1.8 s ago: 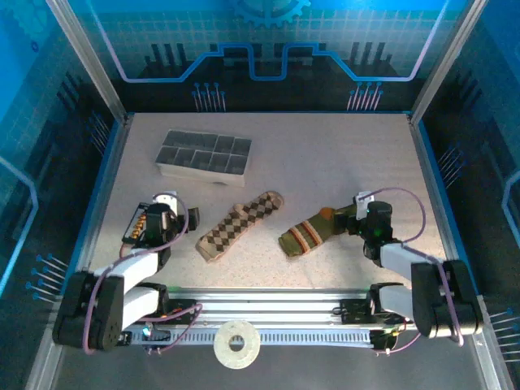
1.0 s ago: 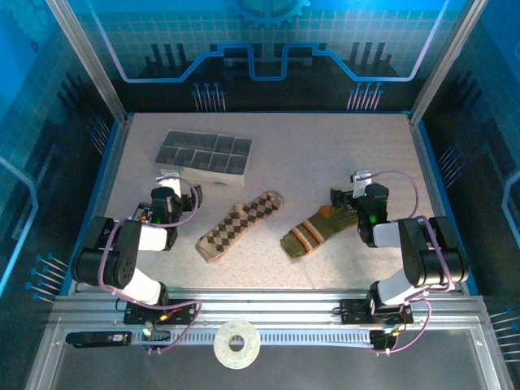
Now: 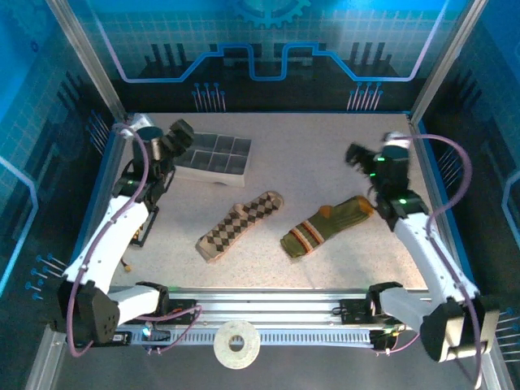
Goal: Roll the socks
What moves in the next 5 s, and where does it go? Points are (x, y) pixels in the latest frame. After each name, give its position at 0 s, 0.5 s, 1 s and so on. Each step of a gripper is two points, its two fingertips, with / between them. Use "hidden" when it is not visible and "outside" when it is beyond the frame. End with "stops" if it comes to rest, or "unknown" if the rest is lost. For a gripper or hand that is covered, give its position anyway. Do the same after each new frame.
brown argyle socks: (240, 225) (240, 225) (242, 225) (245, 224) (246, 223) (244, 223) (246, 221) (248, 220) (248, 220) (250, 217) (251, 216)
robot's left gripper: (163, 144)/(183, 126) (210, 227)/(215, 224) (225, 243)/(228, 241) (226, 233)/(230, 229) (210, 235)/(212, 232) (206, 231)/(209, 228) (205, 232)/(208, 228) (215, 244)/(219, 237) (227, 246)/(230, 240) (231, 241)/(233, 238) (233, 239)/(235, 236)
robot's right gripper: (357, 146)/(384, 156) (262, 216)/(274, 213) (257, 199)/(266, 199) (257, 202)/(271, 194) (236, 271)/(241, 250) (225, 263)/(228, 255) (231, 256)/(232, 254) (237, 251)/(238, 251) (236, 252)/(237, 251) (239, 252)/(246, 246) (244, 264)/(248, 249)

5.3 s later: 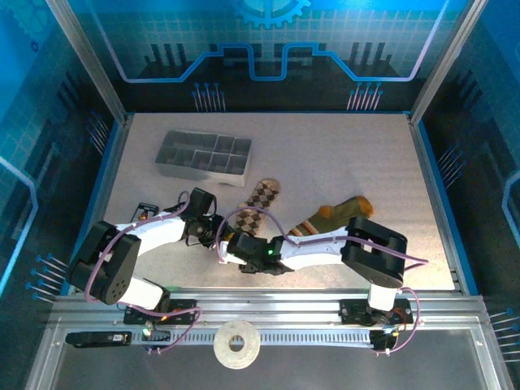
brown argyle socks: (252, 215) (248, 218) (239, 223) (241, 221) (243, 220) stops
robot's left gripper: (233, 240)/(235, 237) (226, 236)/(231, 228) (213, 235)/(220, 222) (211, 235)/(216, 224) (209, 230)/(213, 219) (220, 252)/(225, 241) (227, 252)/(229, 246) (228, 248)/(229, 247) (228, 248)/(229, 246) (226, 247)/(227, 246) (214, 241)/(219, 228)
robot's right gripper: (245, 258)/(246, 245) (240, 246)/(240, 246) (226, 250)/(226, 250) (235, 252)/(235, 252) (236, 250)/(237, 250) (238, 249)/(238, 249) (239, 249)/(239, 249) (259, 264)/(264, 251) (246, 261)/(247, 247) (239, 249)/(240, 247) (237, 246)/(237, 246)

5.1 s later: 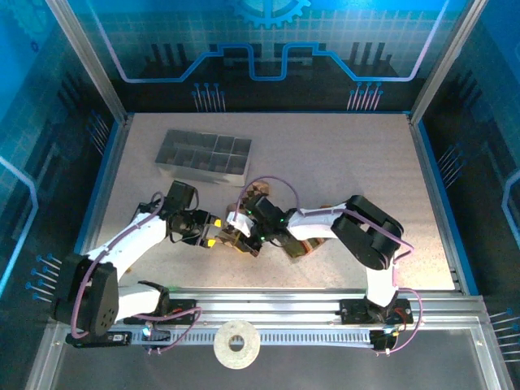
robot's left gripper: (214, 240)/(219, 227) (218, 243)/(222, 234) (223, 245)/(227, 236) (228, 238)/(229, 236) (228, 238)/(229, 236) (228, 238)/(229, 236) (222, 238)/(227, 229) (215, 235)/(221, 221) (227, 235)/(231, 227) (226, 237)/(227, 237) (223, 242)/(224, 242)
robot's right gripper: (237, 245)/(237, 245) (237, 244)/(237, 244) (239, 242)/(239, 242) (240, 242)/(242, 242) (253, 261)/(256, 244) (239, 246)/(240, 234) (237, 240)/(238, 238) (237, 235)/(237, 234) (237, 232)/(238, 232) (246, 241)/(251, 233) (235, 261)/(236, 243)

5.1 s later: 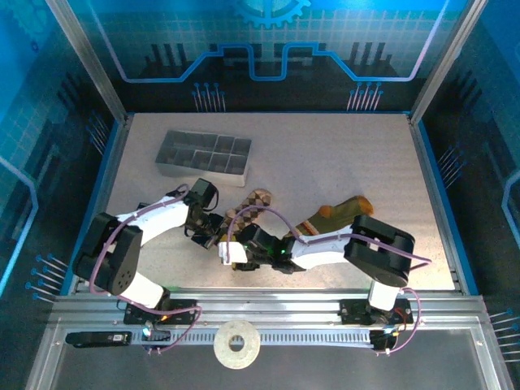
robot's left gripper: (224, 242)/(224, 242) (223, 242)/(224, 241) (206, 240)/(214, 220) (217, 242)/(223, 227) (224, 237)/(224, 237) (221, 245)/(221, 245) (221, 245)/(222, 245) (214, 245)/(220, 233) (213, 242)/(219, 227) (221, 239)/(226, 228) (224, 239)/(225, 239)
robot's right gripper: (234, 259)/(234, 242) (231, 243)/(231, 242) (233, 240)/(233, 239) (233, 237)/(234, 236) (235, 240)/(237, 238) (241, 258)/(242, 239) (231, 250)/(230, 242) (231, 242)/(231, 242) (236, 235)/(236, 235) (236, 234)/(237, 233) (244, 245)/(247, 237)

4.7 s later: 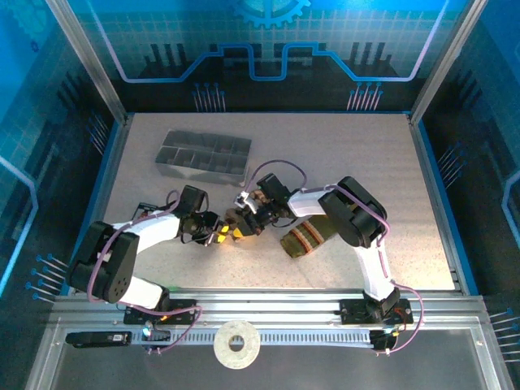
robot's left gripper: (225, 235)/(226, 232) (221, 246)/(221, 245) (220, 248)/(220, 247) (216, 250)/(221, 240) (213, 244)/(219, 229) (223, 243)/(227, 235) (225, 245)/(226, 243) (224, 246)/(225, 244) (221, 248)/(226, 239) (212, 238)/(219, 221) (228, 241)/(234, 231)
robot's right gripper: (237, 234)/(237, 234) (243, 261)/(246, 243) (232, 260)/(232, 245) (230, 247)/(230, 247) (233, 242)/(233, 241) (235, 240)/(235, 240) (245, 258)/(249, 241) (233, 257)/(234, 242) (232, 246)/(233, 244) (238, 239)/(238, 238) (240, 237)/(241, 236)

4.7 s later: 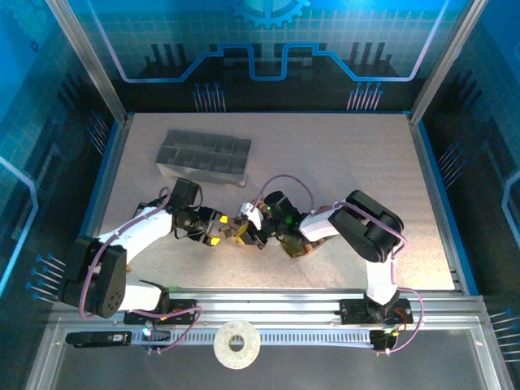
robot's left gripper: (219, 238)/(225, 223) (231, 236)/(232, 235) (231, 244)/(232, 243) (232, 243)/(232, 243) (230, 243)/(231, 241) (217, 241)/(225, 225) (226, 242)/(233, 231) (230, 240)/(231, 239) (229, 241)/(231, 239) (227, 242)/(230, 237) (215, 242)/(225, 224)
robot's right gripper: (239, 237)/(240, 236) (241, 237)/(241, 236) (244, 258)/(247, 240) (239, 255)/(241, 239) (239, 243)/(240, 243) (241, 241)/(241, 241) (242, 239)/(242, 238) (255, 259)/(261, 243) (241, 255)/(244, 236) (238, 241)/(238, 241) (241, 240)/(241, 240)

